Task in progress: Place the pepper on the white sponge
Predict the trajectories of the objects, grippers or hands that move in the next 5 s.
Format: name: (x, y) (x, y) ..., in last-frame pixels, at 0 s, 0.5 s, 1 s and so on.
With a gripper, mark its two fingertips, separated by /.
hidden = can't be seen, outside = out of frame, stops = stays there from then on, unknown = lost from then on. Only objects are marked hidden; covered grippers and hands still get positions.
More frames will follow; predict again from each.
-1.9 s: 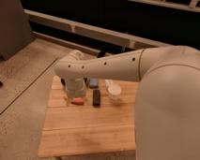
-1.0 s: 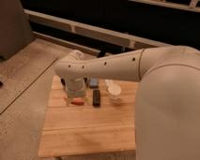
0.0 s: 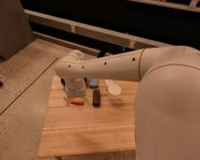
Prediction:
robot's right gripper: (69, 105)/(88, 103) (68, 107)/(87, 101) (64, 111)/(79, 98) (63, 112)/(71, 96) (62, 110)/(68, 94) (74, 104)/(77, 88) (75, 106)/(75, 91) (76, 107)/(74, 93) (77, 106)/(76, 93) (80, 106)/(79, 94) (78, 103)/(74, 91)

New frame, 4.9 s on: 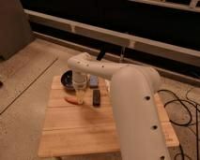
red chili pepper: (74, 101) (74, 101) (74, 101) (74, 101) (74, 101) (74, 98) (75, 93) (79, 85) (83, 82) (88, 79) (94, 76)
robot's right gripper: (78, 104)/(75, 92) (75, 105)/(71, 93) (74, 107)/(70, 95) (75, 110)/(72, 99) (75, 107)/(73, 100) (74, 103)/(74, 102) (74, 92)/(74, 92) (83, 86)/(83, 85) (84, 86)/(84, 85) (89, 80)/(89, 79) (94, 77)/(94, 76)

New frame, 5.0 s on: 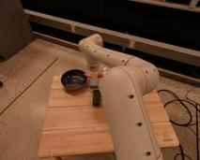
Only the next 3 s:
red chili pepper: (94, 76) (95, 70) (95, 73) (96, 77) (95, 78) stops
robot's right gripper: (94, 77)/(94, 76) (94, 72)/(94, 71) (96, 76)/(95, 75) (94, 78)/(94, 77) (94, 80)/(94, 79) (94, 84)/(94, 75) (94, 86)/(94, 73)

